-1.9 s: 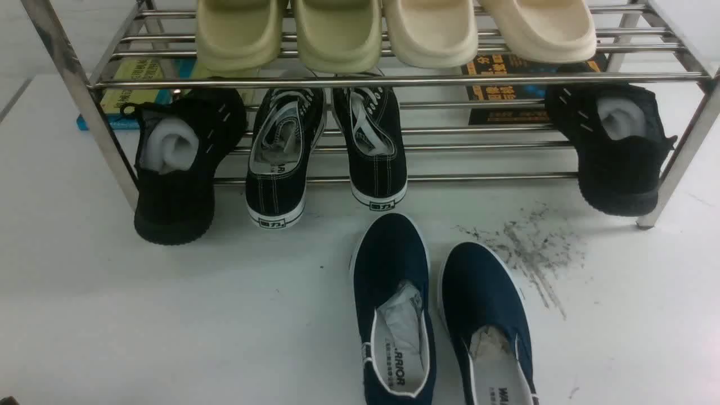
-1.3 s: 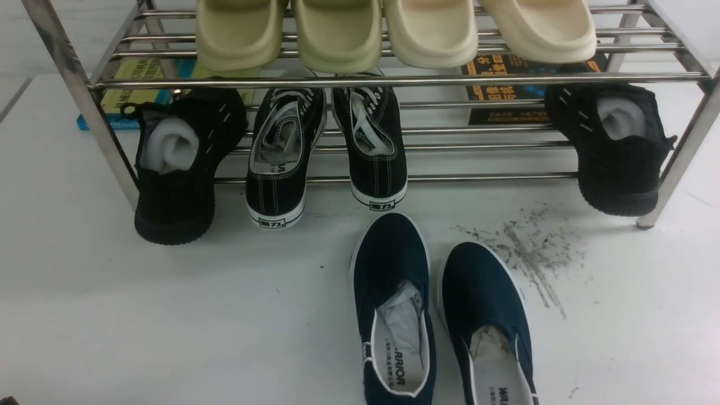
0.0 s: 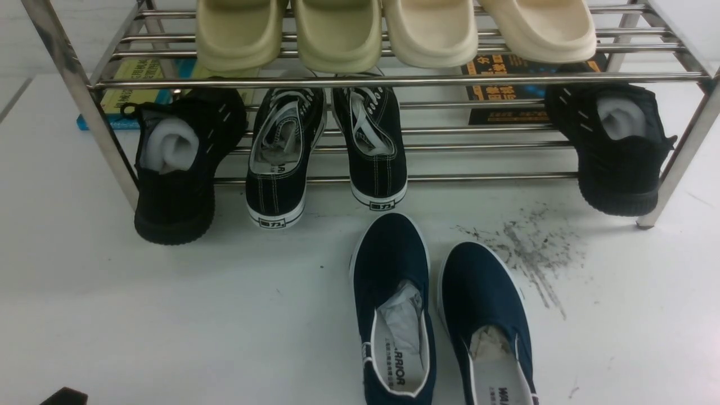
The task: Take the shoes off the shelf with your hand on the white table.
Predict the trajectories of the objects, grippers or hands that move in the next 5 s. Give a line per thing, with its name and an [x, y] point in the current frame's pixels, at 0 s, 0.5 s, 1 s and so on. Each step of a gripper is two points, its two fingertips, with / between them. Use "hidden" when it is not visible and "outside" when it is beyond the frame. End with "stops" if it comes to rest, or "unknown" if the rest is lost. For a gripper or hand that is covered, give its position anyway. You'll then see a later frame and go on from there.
black canvas sneaker with white laces: [283, 149] [283, 149] [283, 149] [283, 149] [283, 149] [283, 149] [282, 150] [286, 168] [270, 219] [248, 305] [231, 326]
robot's left gripper: outside/[70, 393] [52, 390]/[57, 377] [57, 312]/[57, 312] [190, 186]/[209, 183] [217, 149]/[257, 145] [228, 150]/[266, 149] [253, 161]/[269, 160] [252, 159]/[253, 159] [216, 203]/[218, 203] [160, 375]/[163, 374] [194, 327]/[196, 326]

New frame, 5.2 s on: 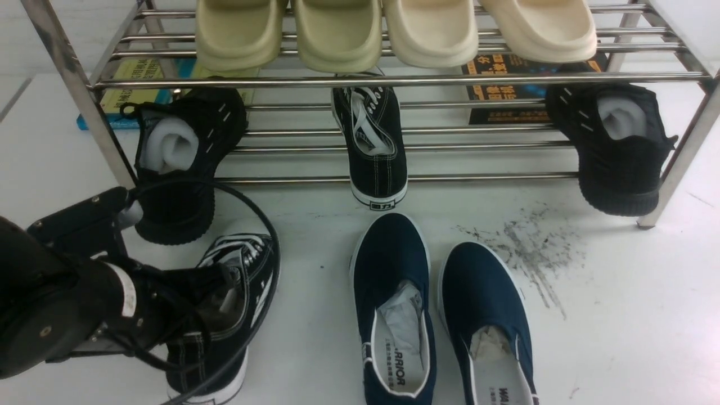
black canvas sneaker with white laces: [225, 316] [220, 323] [216, 328] stops
black canvas sneaker with white laces: [371, 138] [371, 138] [371, 138] [371, 138] [371, 138] [371, 138] [372, 139] [373, 141] [339, 189] [305, 253] [298, 292]
robot's left gripper: [181, 313]/[183, 312] [173, 327]/[176, 325] [162, 344]/[195, 331] [258, 202]/[272, 197] [333, 173]/[345, 168] [334, 152]/[366, 133] [344, 159]/[370, 143] [351, 156]/[352, 155] [305, 165]/[306, 165] [262, 272]/[263, 271] [261, 285]/[262, 284]

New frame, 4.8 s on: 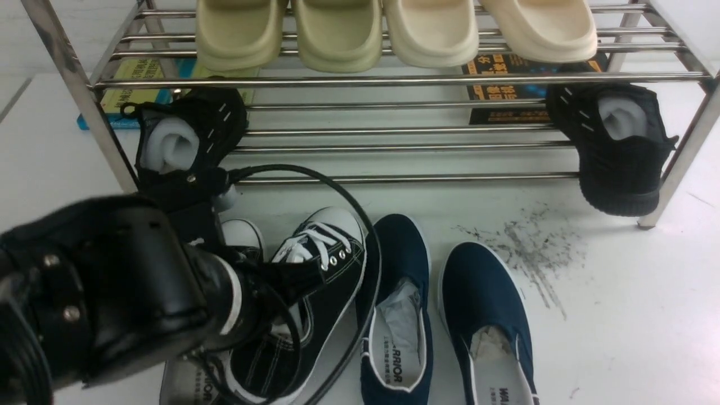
black canvas sneaker with white laces: [299, 306] [296, 270] [301, 298] [306, 325] stops
robot's left gripper: [255, 306]/[256, 305] [266, 282]/[267, 281] [270, 328]/[271, 327] [286, 351]/[304, 344] [256, 275]/[288, 271] [95, 393]/[95, 393] outside outside outside outside outside

